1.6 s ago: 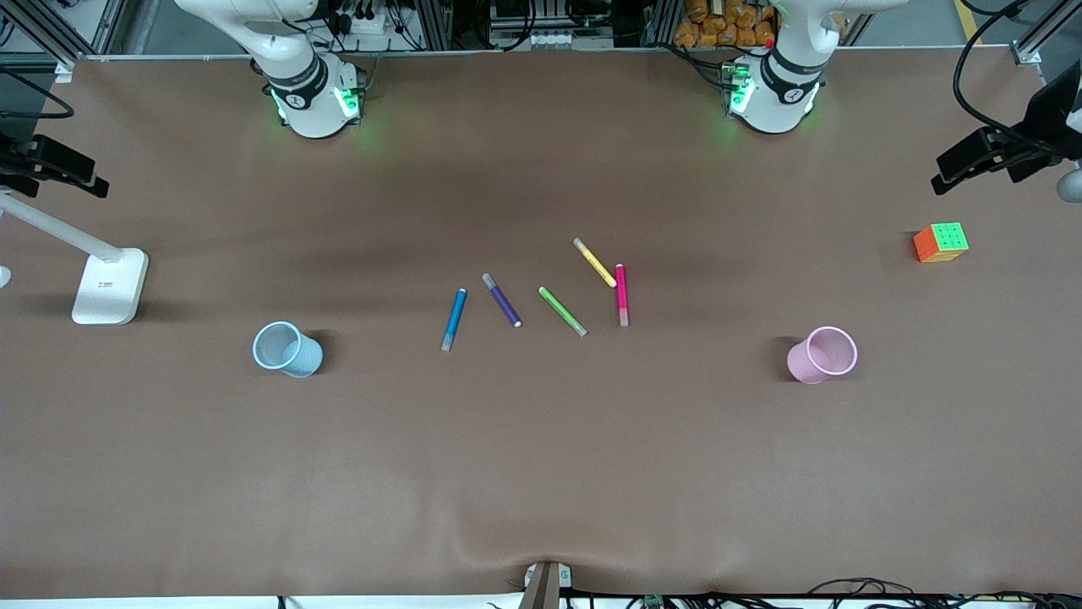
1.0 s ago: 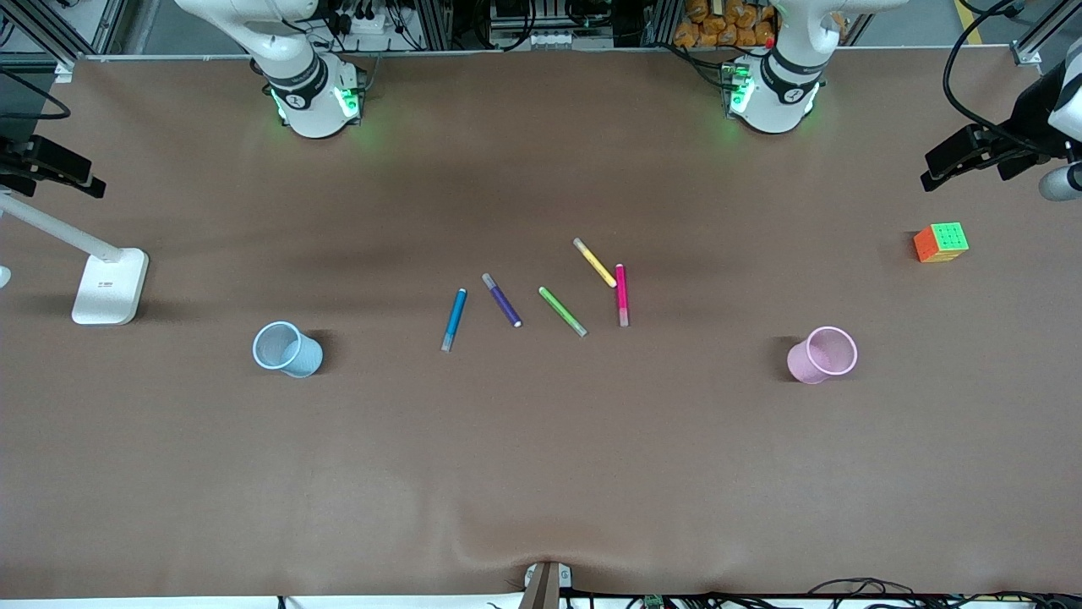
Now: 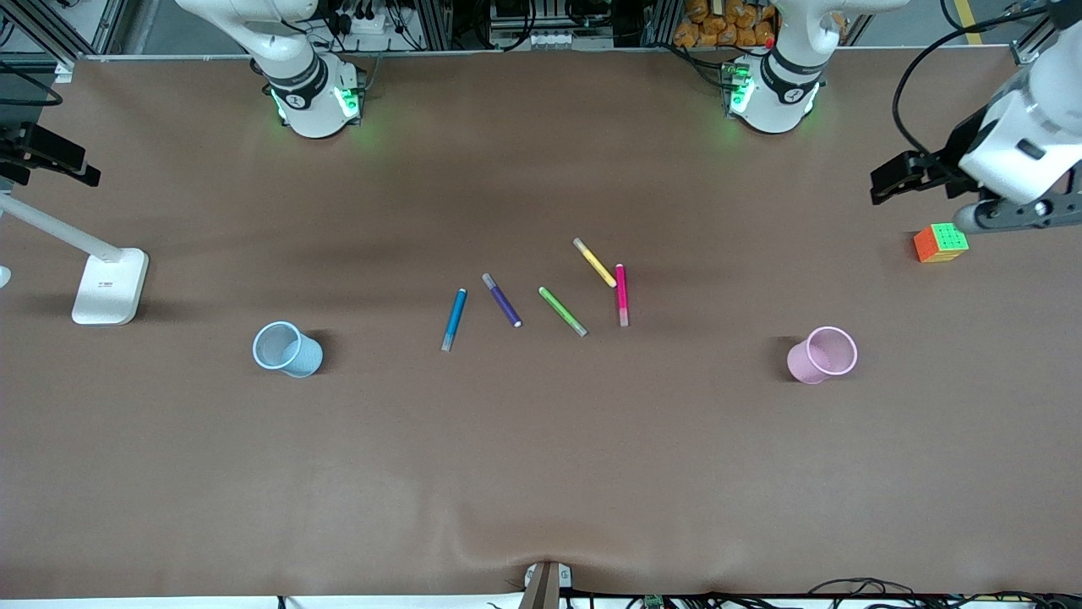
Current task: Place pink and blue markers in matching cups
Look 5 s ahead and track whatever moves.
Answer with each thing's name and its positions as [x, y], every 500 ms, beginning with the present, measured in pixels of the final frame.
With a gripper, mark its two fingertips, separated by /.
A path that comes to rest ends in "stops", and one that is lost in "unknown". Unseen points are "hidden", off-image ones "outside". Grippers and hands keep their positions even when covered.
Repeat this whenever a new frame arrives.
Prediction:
pink marker: [622, 294] [622, 294] [622, 294] [622, 294] [622, 294] [622, 294] [622, 294] [622, 294] [622, 295] [624, 299] [711, 327]
robot's left gripper: [877, 201]/[946, 194] [839, 221]/[905, 217] [799, 234]/[862, 234] [758, 252]/[817, 253] [713, 284]/[766, 285] [663, 296]/[713, 293] [634, 314]/[678, 308] [616, 318]/[646, 313] [611, 317]/[635, 313] [620, 322]/[628, 321] [717, 352]/[726, 349]
robot's right gripper: [31, 179]/[97, 180] [24, 205]/[91, 209] outside/[58, 253] [31, 257]/[99, 260] [169, 277]/[234, 265] [263, 286]/[318, 275] [317, 311]/[369, 310] [385, 323]/[433, 328] [401, 335]/[446, 340] [418, 333]/[461, 336] [426, 333]/[468, 335]

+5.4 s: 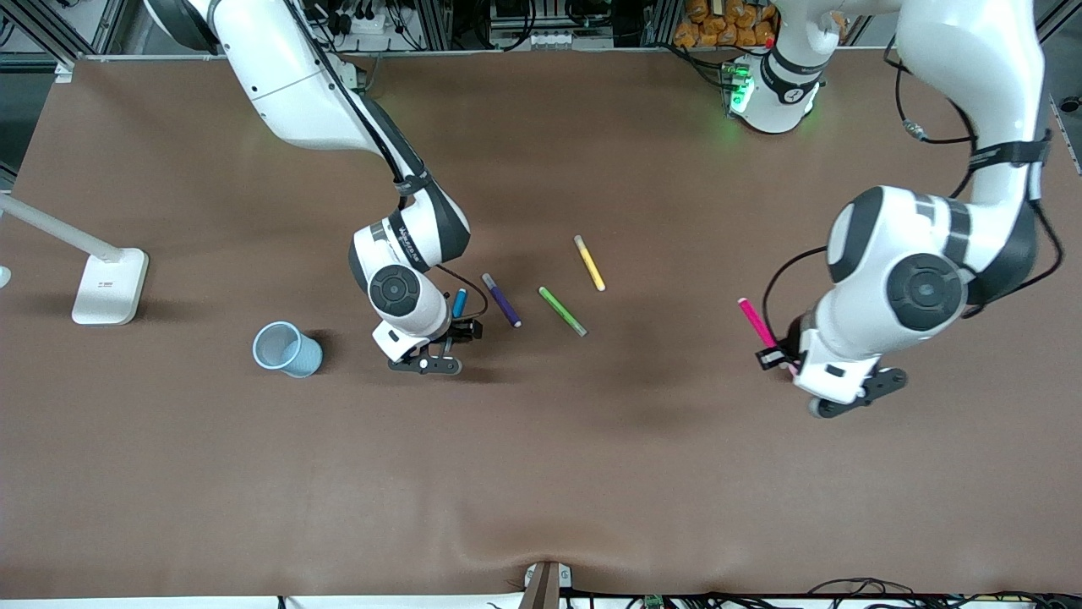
pink marker: [768, 335] [805, 337] [838, 335] [862, 335] [857, 340] hidden hidden hidden hidden hidden [835, 355]
blue marker: [455, 320] [455, 320] [450, 320] [448, 324] [427, 333] [378, 357] [341, 365] [309, 366] [279, 366] [274, 354] [276, 348]
robot's left gripper: [773, 358]/[782, 354] [818, 363]/[827, 358] [857, 362]/[866, 356] [885, 362]/[894, 356] [883, 368]/[892, 362] [889, 380]/[897, 373] [873, 385]/[880, 378] [857, 386]/[863, 379] [861, 388]/[873, 372] [851, 397]/[884, 355] [848, 381]/[889, 342]
robot's right gripper: [426, 334]/[469, 336] [426, 332]/[466, 334] [443, 335]/[453, 335] [445, 338]/[453, 339] [430, 348]/[439, 346] [390, 369]/[399, 364] [328, 386]/[336, 379] [304, 383]/[311, 374] [296, 381]/[301, 372] [287, 366]/[291, 356] [278, 354]/[281, 344]

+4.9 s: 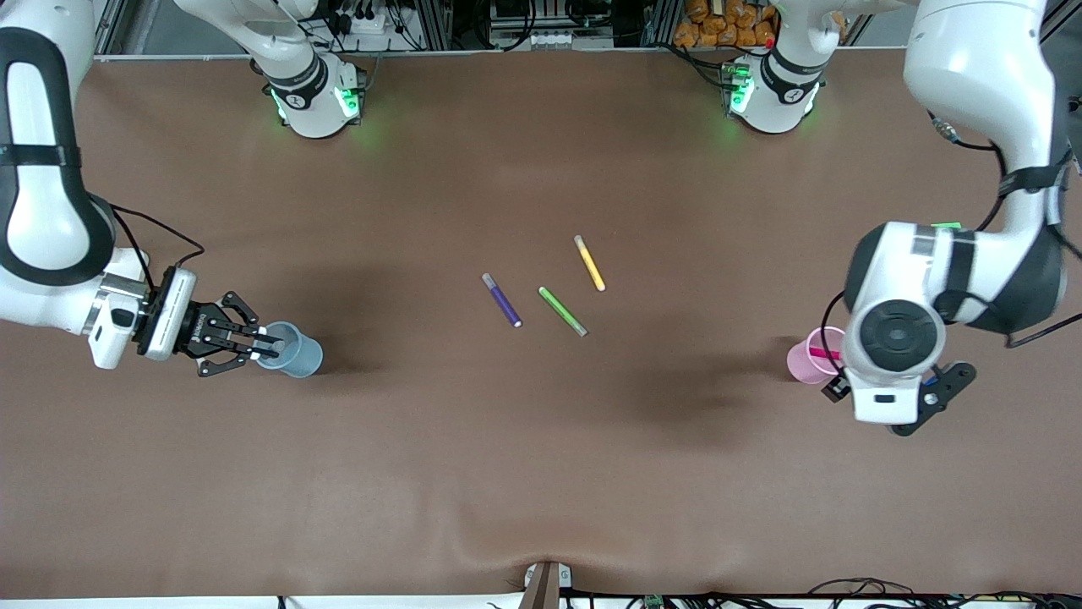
robot's left gripper: [845, 383]/[885, 343] [880, 370]/[930, 338] [955, 314]/[1021, 299] [945, 254]/[1020, 246] [945, 223]/[1019, 216] [947, 207]/[1021, 199] [937, 203]/[1009, 196] stops
robot's right gripper: [279, 355]/[282, 345] [278, 349]/[280, 339] [279, 345]/[281, 335] [279, 345]/[281, 336] [280, 345]/[282, 336] [282, 348]/[285, 327] [271, 360]/[277, 311] [260, 357]/[269, 305] [254, 347]/[269, 293] [239, 333]/[263, 281] [203, 310]/[242, 265]

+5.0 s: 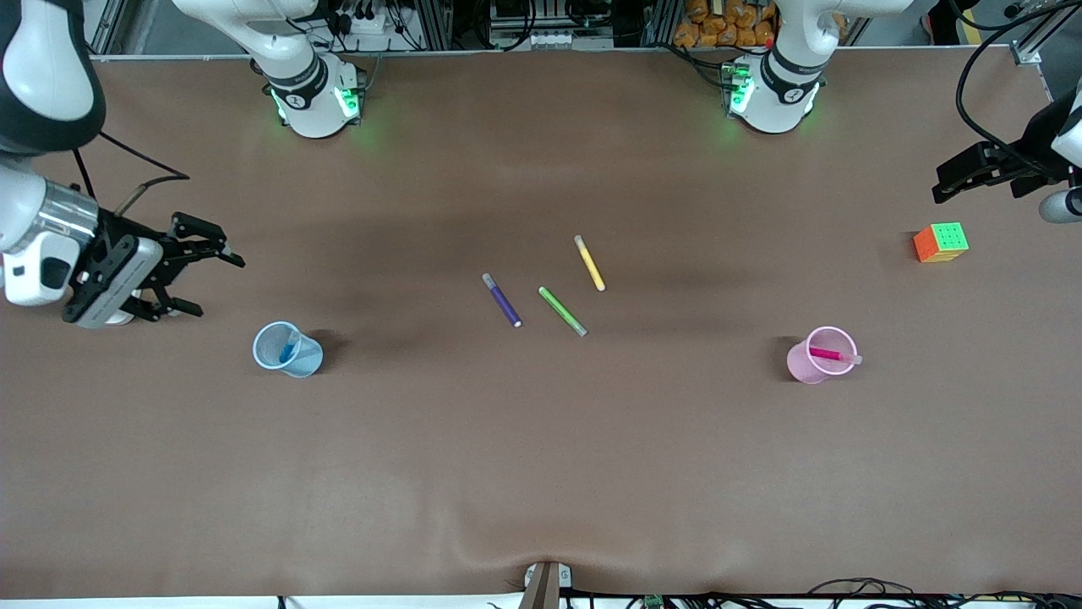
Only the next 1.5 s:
robot's right gripper: [203, 310]/[242, 265] [136, 282]/[194, 254] [75, 245]/[138, 239] [54, 213]/[117, 216]

